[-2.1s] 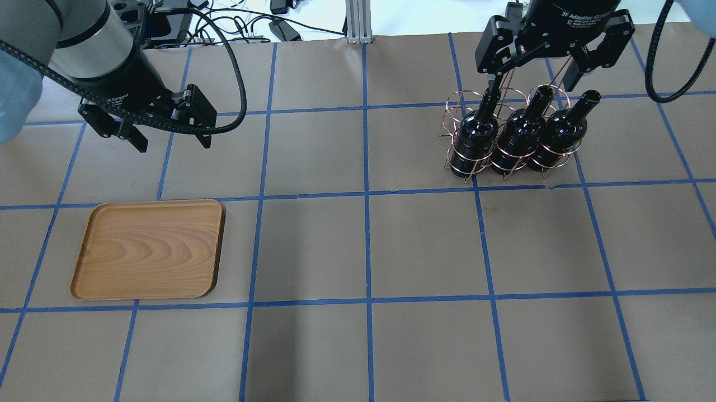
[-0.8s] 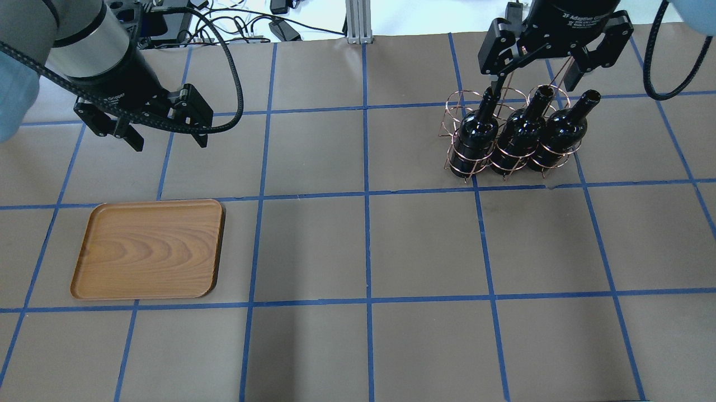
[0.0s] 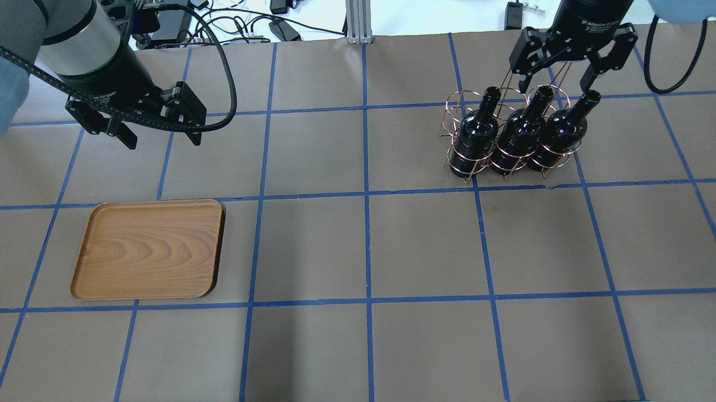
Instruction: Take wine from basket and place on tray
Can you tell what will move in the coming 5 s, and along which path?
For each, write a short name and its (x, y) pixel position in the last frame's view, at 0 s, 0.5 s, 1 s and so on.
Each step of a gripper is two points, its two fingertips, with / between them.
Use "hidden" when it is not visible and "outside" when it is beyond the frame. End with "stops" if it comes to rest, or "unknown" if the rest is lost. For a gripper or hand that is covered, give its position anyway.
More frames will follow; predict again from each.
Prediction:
dark wine bottle: (521, 133) (521, 133) (521, 133) (521, 133) (521, 133) (527, 117) (544, 112) (524, 161) (459, 183) (375, 196) (326, 196)
robot's left gripper: (137, 144)/(196, 140) (118, 147)/(176, 143) (72, 152)/(133, 148) (56, 151)/(119, 148) (35, 155)/(97, 145) (30, 152)/(92, 142) (30, 151)/(92, 141) (23, 154)/(86, 143) (10, 155)/(73, 146) outside/(54, 151) outside/(49, 153)
robot's right gripper: (526, 88)/(584, 86) (519, 98)/(573, 96) (517, 98)/(565, 97) (522, 97)/(555, 96) (529, 98)/(548, 97) (541, 74)/(561, 73) (565, 58)/(588, 57) (543, 117)/(567, 118) (460, 145)/(482, 148) (366, 164)/(385, 169) (295, 170)/(312, 177)

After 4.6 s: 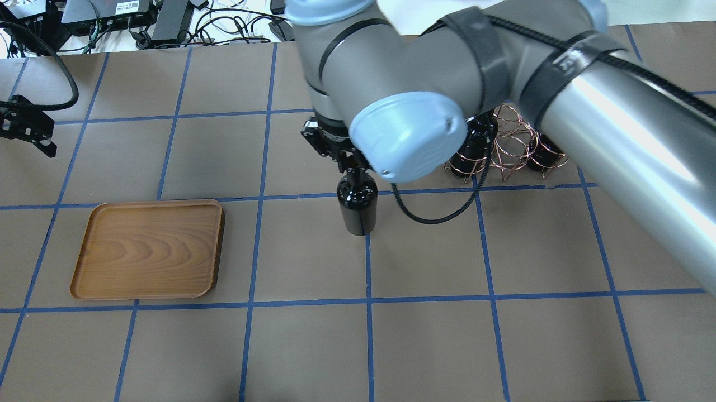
dark wine bottle: (357, 199) (317, 195) (278, 191) (267, 191) stops
robot's left gripper: outside/(51, 152) outside/(49, 153) outside/(49, 153) outside/(49, 153) outside/(50, 153) outside/(56, 156) (56, 144)/(116, 141) (154, 145)/(212, 143) (202, 151)/(255, 146) (219, 168)/(268, 163) (231, 169)/(266, 167)
robot's right gripper: (348, 168)/(366, 174) (285, 167)/(301, 175) (259, 163)/(274, 172) (254, 162)/(269, 171) (246, 155)/(275, 174) (250, 121)/(292, 152) (323, 109)/(376, 129) (447, 119)/(511, 123) (486, 112)/(553, 114) (492, 98)/(561, 101) (492, 98)/(562, 100)

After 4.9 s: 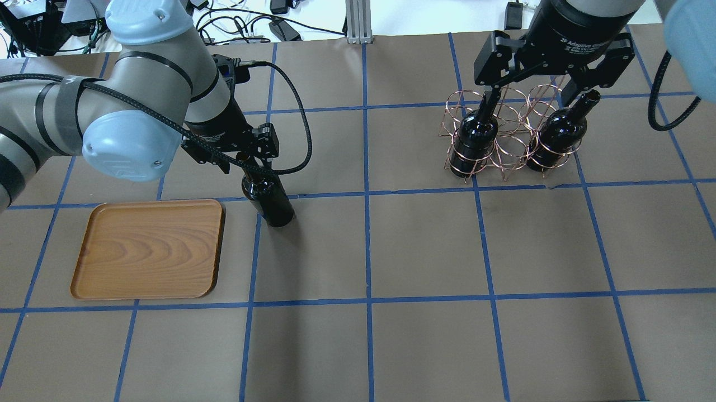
dark wine bottle: (266, 191) (266, 191) (266, 191) (266, 191) (270, 190) (270, 186) (232, 180) (186, 190) (145, 212) (126, 221) (121, 223)
robot's left gripper: (226, 168)/(269, 164) (234, 170)/(266, 167) (233, 171)/(265, 169) (233, 176)/(265, 174) (241, 175)/(263, 173) (246, 171)/(262, 169) (210, 158)/(227, 158) (152, 164)/(170, 164) (102, 193)/(119, 194) (71, 207)/(87, 208) (76, 204)/(91, 205)

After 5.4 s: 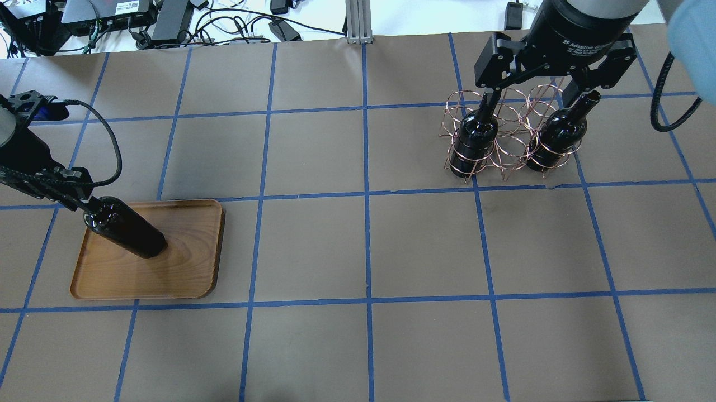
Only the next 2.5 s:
robot's left gripper: (78, 205)/(93, 206) (70, 204)/(96, 204) (75, 181)/(128, 175) (122, 146)/(179, 141) (159, 141)/(217, 141) (163, 146)/(223, 148)

